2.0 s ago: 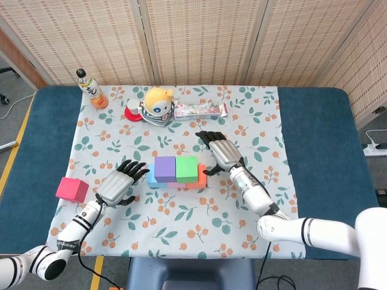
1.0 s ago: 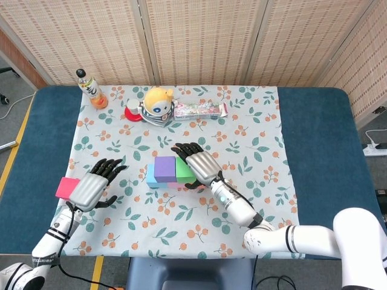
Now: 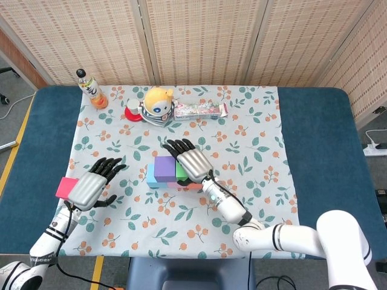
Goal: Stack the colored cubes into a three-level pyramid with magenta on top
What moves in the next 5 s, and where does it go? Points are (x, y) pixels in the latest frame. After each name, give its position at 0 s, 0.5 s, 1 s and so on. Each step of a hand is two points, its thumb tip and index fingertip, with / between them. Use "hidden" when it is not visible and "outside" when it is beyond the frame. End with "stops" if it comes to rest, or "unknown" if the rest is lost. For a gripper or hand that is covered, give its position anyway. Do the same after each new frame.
magenta cube: (73, 190) (73, 190) (73, 190) (73, 190) (73, 190) (73, 190) (72, 187) (72, 179) (105, 156) (136, 152) (157, 158)
left robot hand: (115, 196)/(126, 166) (116, 196)/(126, 166) (114, 196)/(124, 166) (109, 196)/(119, 165) (94, 197)/(101, 166) (79, 202)/(87, 173) (70, 200)/(76, 172) (74, 191)/(77, 167) (105, 169)/(112, 142) (136, 164)/(144, 137) (159, 168)/(166, 139)
right robot hand: (178, 181)/(163, 146) (180, 181)/(165, 145) (181, 182)/(166, 145) (184, 183)/(171, 144) (209, 173)/(201, 131) (226, 168)/(221, 126) (240, 168)/(238, 125) (249, 167)/(250, 122) (268, 160)/(275, 115) (277, 159)/(286, 114) (282, 160)/(292, 114)

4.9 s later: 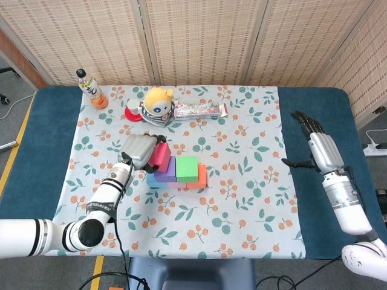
magenta cube: (156, 156) (162, 161) (164, 160) (164, 160) (164, 160) (166, 155) (169, 154) (173, 159) stops
left robot hand: (158, 167)/(165, 140) (162, 172)/(171, 139) (160, 174)/(174, 140) (153, 171)/(171, 141) (157, 170)/(174, 144) (161, 165)/(175, 139) (166, 164)/(177, 137) (171, 171)/(182, 143) stops
right robot hand: (282, 159)/(291, 114) (283, 160)/(293, 115) (284, 158)/(295, 112) (286, 155)/(299, 108) (286, 155)/(298, 109) (287, 155)/(300, 109) (289, 156)/(302, 110) (288, 157)/(300, 111) stops

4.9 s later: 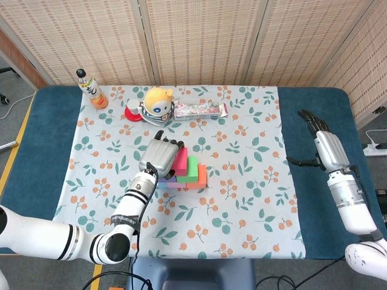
left robot hand: (174, 172)/(183, 144) (173, 172)/(183, 140) (173, 173)/(185, 138) (171, 174)/(183, 139) (155, 170)/(167, 134) (132, 173)/(144, 139) (137, 175)/(148, 144) (149, 176)/(162, 146) (129, 173)/(142, 144) (125, 178)/(141, 159) (130, 187)/(147, 170)
right robot hand: (287, 158)/(298, 112) (287, 158)/(298, 112) (286, 158)/(297, 113) (286, 159)/(296, 113) (277, 161)/(285, 116) (255, 168)/(257, 124) (228, 169)/(229, 128) (213, 170)/(214, 130) (235, 181)/(226, 143) (234, 180)/(221, 158) (232, 169)/(216, 156)

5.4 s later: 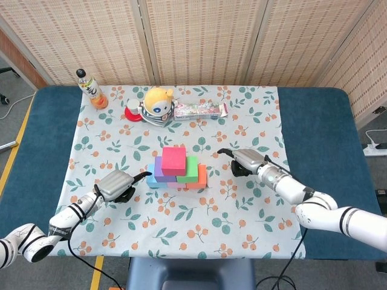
left robot hand: (134, 189)/(151, 173) (139, 190)/(154, 175) (140, 190)/(155, 175) (138, 189)/(154, 174) (135, 188)/(152, 173) (132, 188)/(148, 173) (127, 187)/(142, 171) (131, 188)/(146, 172) (138, 187)/(153, 172) (137, 187)/(151, 172) (126, 187)/(141, 172)
right robot hand: (232, 163)/(218, 152) (224, 170)/(209, 160) (220, 173)/(205, 164) (219, 176)/(204, 165) (222, 177)/(206, 167) (223, 177)/(208, 165) (231, 174)/(216, 162) (227, 182)/(211, 171) (221, 182)/(206, 171) (220, 182)/(204, 172) (232, 181)/(217, 169)

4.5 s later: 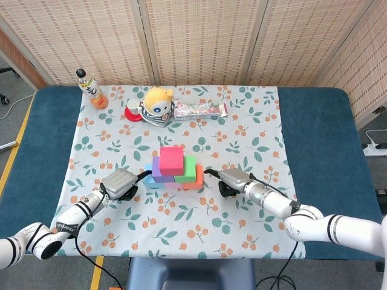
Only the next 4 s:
left robot hand: (137, 187)/(151, 172) (126, 187)/(141, 172) (119, 190)/(133, 174) (122, 195)/(137, 180) (128, 196)/(142, 181) (130, 196)/(143, 181) (116, 191)/(130, 174) (65, 191)/(67, 164) (27, 218)/(17, 186)
right robot hand: (220, 182)/(204, 172) (232, 181)/(217, 169) (237, 182)/(223, 171) (230, 186)/(216, 176) (223, 187)/(209, 177) (218, 188)/(205, 178) (231, 182)/(216, 171) (271, 176)/(267, 149) (318, 204)/(326, 169)

